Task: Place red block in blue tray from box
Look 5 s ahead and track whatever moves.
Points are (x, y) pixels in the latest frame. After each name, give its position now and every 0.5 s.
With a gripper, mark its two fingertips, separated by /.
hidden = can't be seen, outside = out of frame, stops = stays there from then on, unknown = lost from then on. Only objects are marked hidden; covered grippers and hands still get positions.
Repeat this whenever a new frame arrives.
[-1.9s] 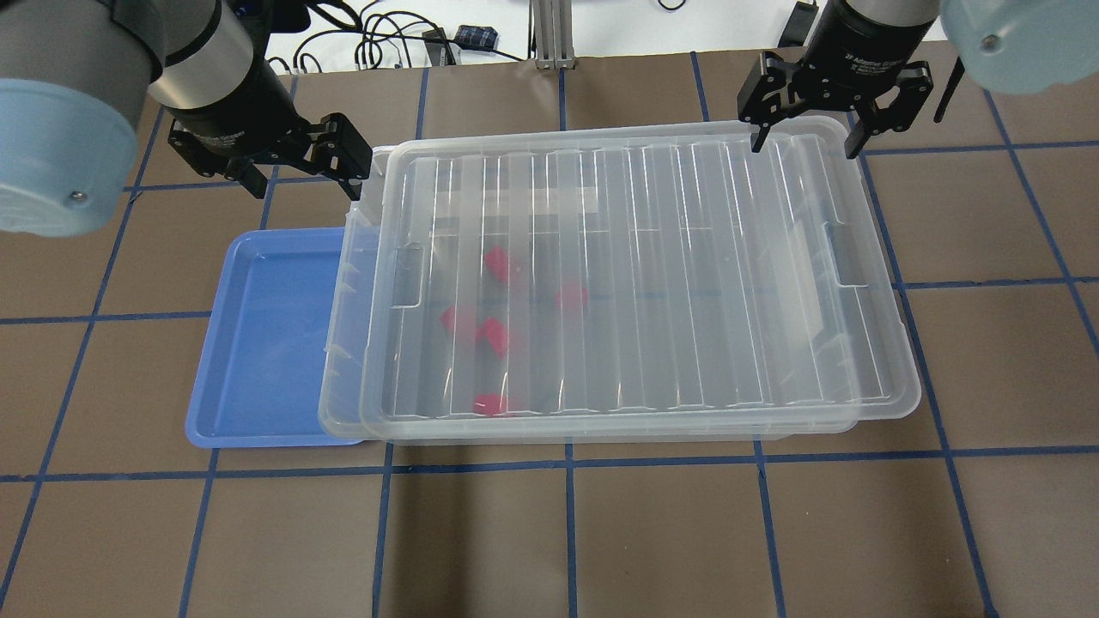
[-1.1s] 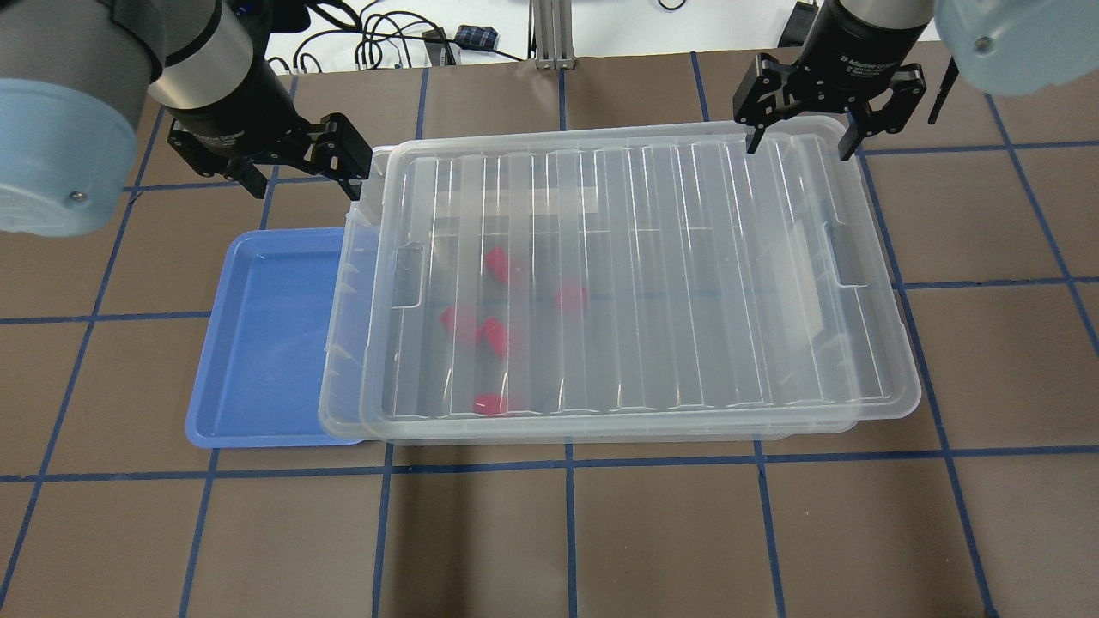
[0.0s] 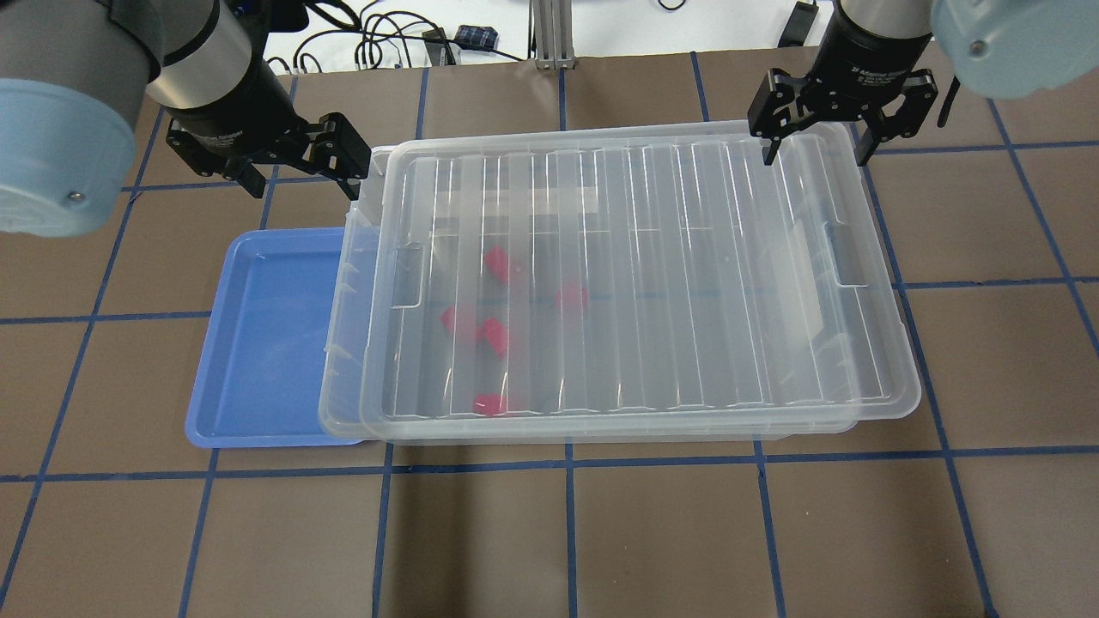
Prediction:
clear plastic lid: (629, 271) (629, 271) (629, 271) (629, 271) (629, 271) (629, 271) (646, 271) (662, 271) (683, 271) (706, 273) (729, 274)
robot's right gripper: (778, 168)/(863, 167) (823, 191)/(906, 187) (842, 215)/(920, 209) (844, 227)/(920, 221) (842, 240)/(916, 234) (849, 238)/(923, 231) (870, 239)/(943, 231) (890, 240)/(963, 231) (912, 240)/(985, 229) (940, 243)/(1013, 233) (962, 247)/(1035, 236)

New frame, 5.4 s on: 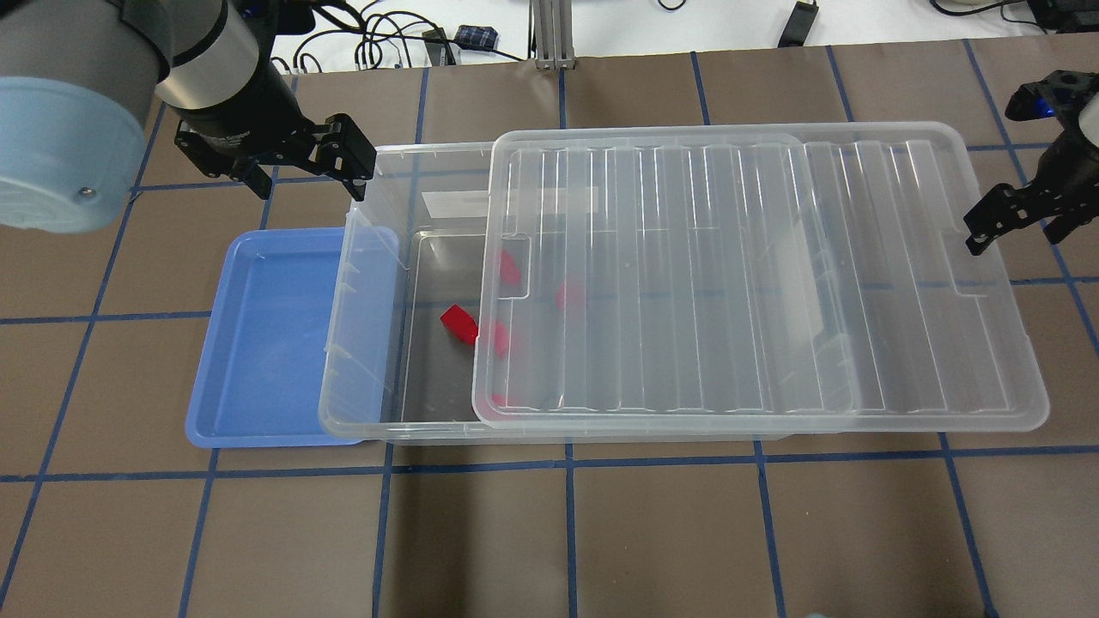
clear plastic lid: (749, 275) (764, 275) (780, 275) (792, 275) stops
robot's left gripper: (274, 192)/(359, 193) (281, 191)/(365, 192) (292, 190)/(375, 190) (327, 234)/(406, 232) (379, 259)/(452, 255) (412, 280)/(479, 279) (426, 302)/(490, 301) (424, 318)/(487, 311) (426, 327)/(485, 304) (437, 330)/(484, 295) (437, 339)/(481, 306)
robot's right gripper: (978, 248)/(1051, 238) (989, 246)/(1061, 234) (1006, 247)/(1079, 233) (1031, 247)/outside (1030, 229)/outside (978, 191)/(1059, 176) (923, 177)/(1010, 167) (899, 178)/(987, 167) (902, 176)/(990, 166) (882, 171)/(973, 167) (804, 184)/(896, 181)

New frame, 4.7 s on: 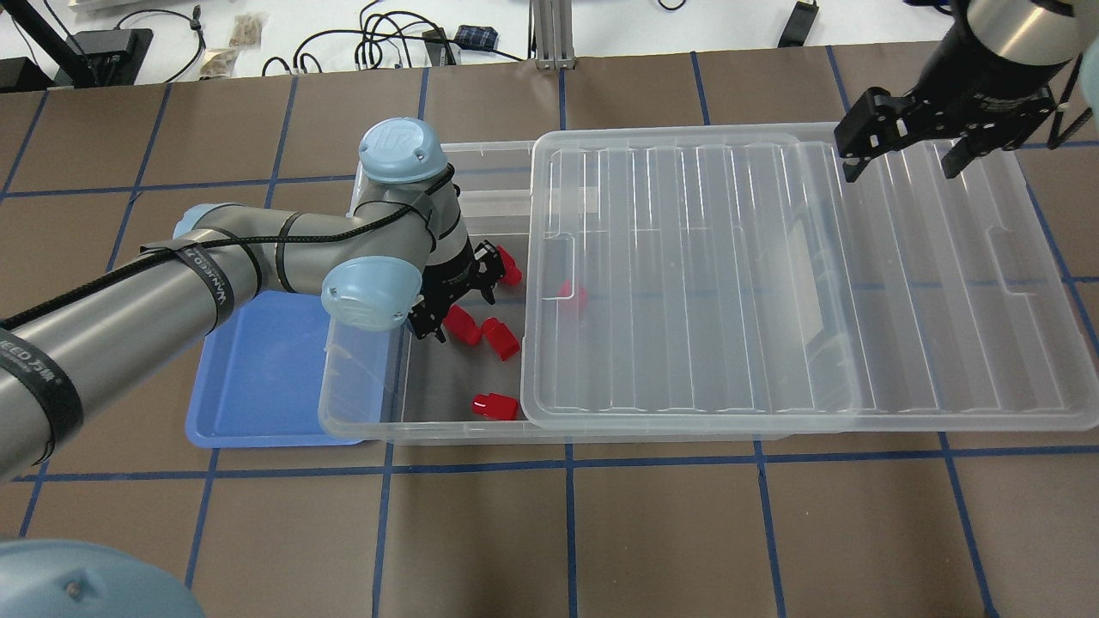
red block: (460, 324) (462, 326) (463, 328) (464, 322) (463, 303) (449, 283) (392, 266) (299, 263) (250, 278) (269, 323) (279, 327)
robot's left gripper: (439, 333)/(483, 298) (438, 344)/(480, 312) (445, 345)/(476, 322) (454, 337)/(468, 327) (456, 313)/(470, 302) (446, 291)/(462, 279) (391, 285)/(413, 276) (280, 275)/(303, 272) (239, 301)/(258, 301) (266, 329)/(284, 329) (243, 311)/(295, 310)
robot's right gripper: (851, 174)/(943, 170) (790, 196)/(884, 194) (784, 205)/(878, 204) (784, 206)/(878, 205) (784, 205)/(878, 204) (782, 207)/(876, 206) (782, 207)/(875, 206) (781, 209)/(875, 208) (779, 216)/(871, 215) (773, 222)/(863, 221) (772, 218)/(861, 217)

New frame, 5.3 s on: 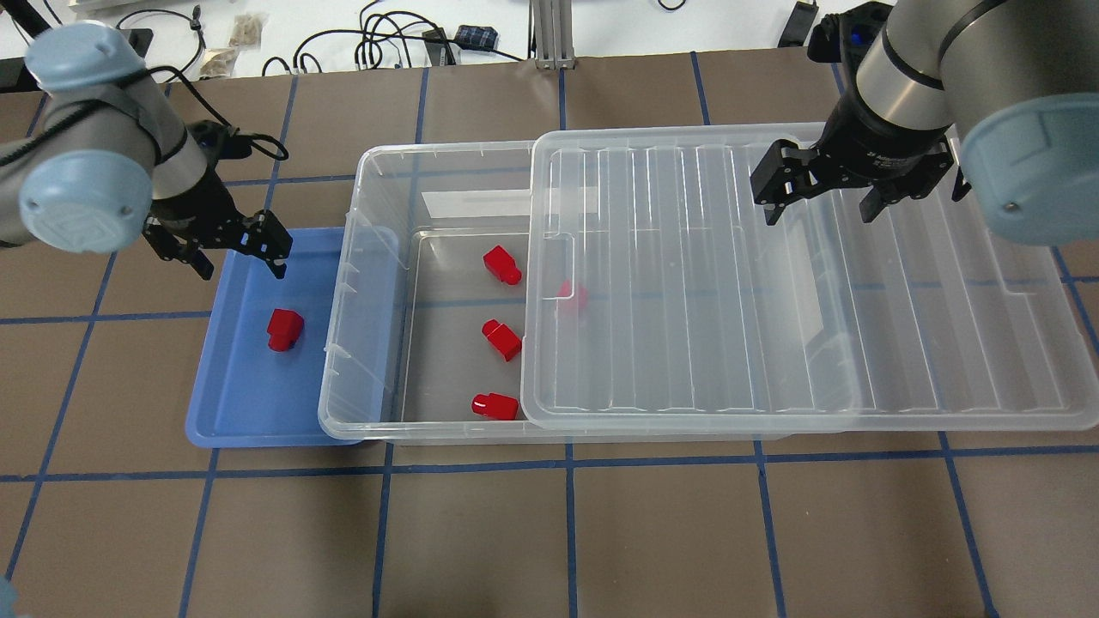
clear plastic lid: (792, 275) (792, 275) (792, 275) (792, 275) (792, 275) (792, 275) (792, 275) (790, 275) (755, 271) (718, 271) (711, 271)
robot's left gripper: (217, 279)/(282, 278) (218, 223)/(301, 222) (266, 213)/(355, 217) (262, 212)/(351, 217) (263, 215)/(352, 220) (263, 217)/(353, 223) (263, 218)/(352, 224) (263, 219)/(352, 224) (261, 220)/(351, 225) (260, 218)/(350, 223) (261, 212)/(351, 215)
robot's right gripper: (772, 218)/(860, 216) (773, 214)/(862, 213) (782, 213)/(871, 210) (905, 204)/(993, 197) (1069, 240)/outside outside (1076, 284)/outside (1052, 283)/outside (1015, 270)/(1090, 271) (975, 256)/(1052, 258) (944, 256)/(1022, 259)

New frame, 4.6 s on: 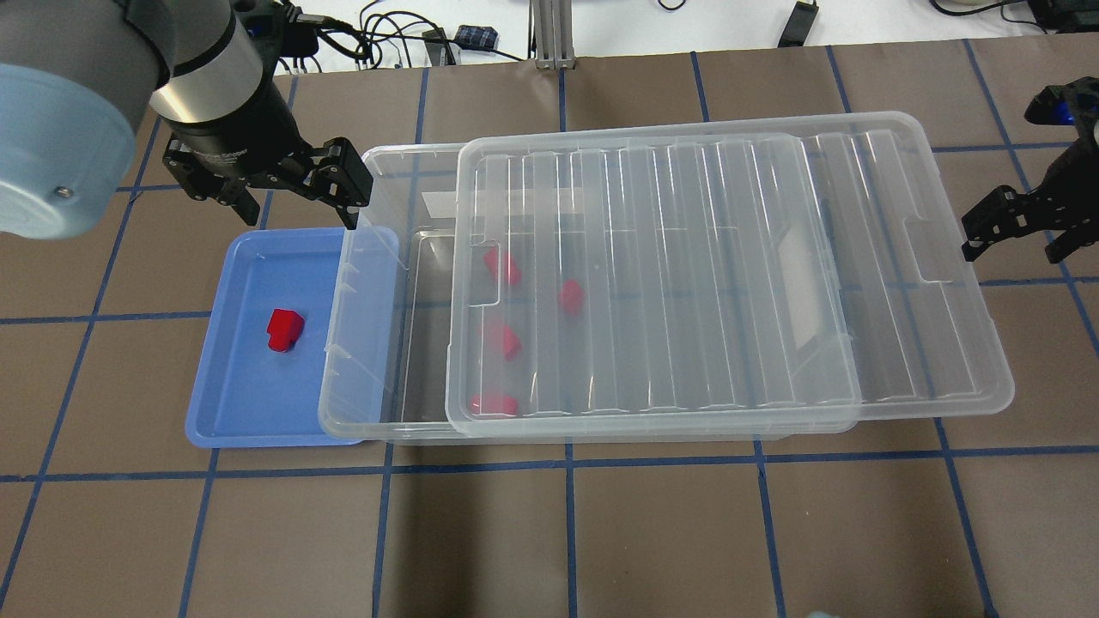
clear plastic lid: (711, 271) (711, 271) (711, 271) (711, 271) (706, 271) (689, 271) (667, 271) (654, 271) (646, 271) (632, 272) (617, 273)
robot's right gripper: (969, 255)/(1047, 257) (940, 257)/(1019, 260) (973, 253)/(1054, 245) (978, 265)/(1055, 255) (962, 266)/(1038, 262) (943, 261)/(1018, 260) (928, 259)/(1002, 259) (907, 254)/(980, 259) (895, 254)/(965, 261) (883, 258)/(953, 265) (875, 249)/(947, 254)

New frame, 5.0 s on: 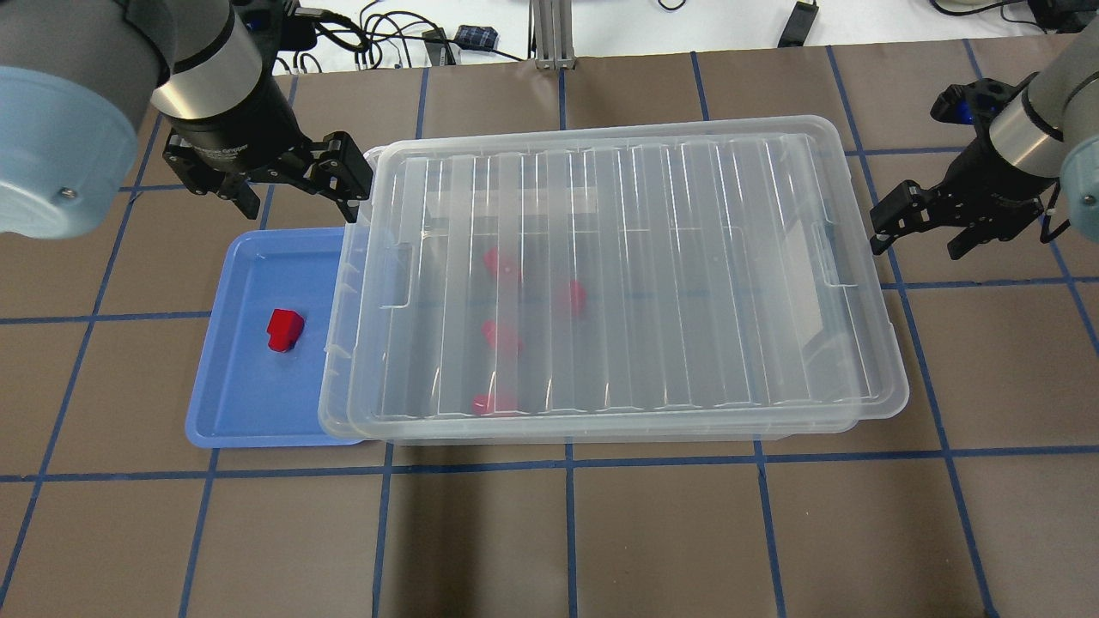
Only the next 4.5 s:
robot's right gripper: (875, 249)/(947, 254) (904, 213)/(982, 216) (889, 175)/(978, 175) (812, 193)/(908, 195) (766, 198)/(860, 198) (771, 192)/(864, 190) (769, 196)/(861, 193) (770, 197)/(861, 194) (773, 201)/(863, 194) (822, 200)/(908, 196)

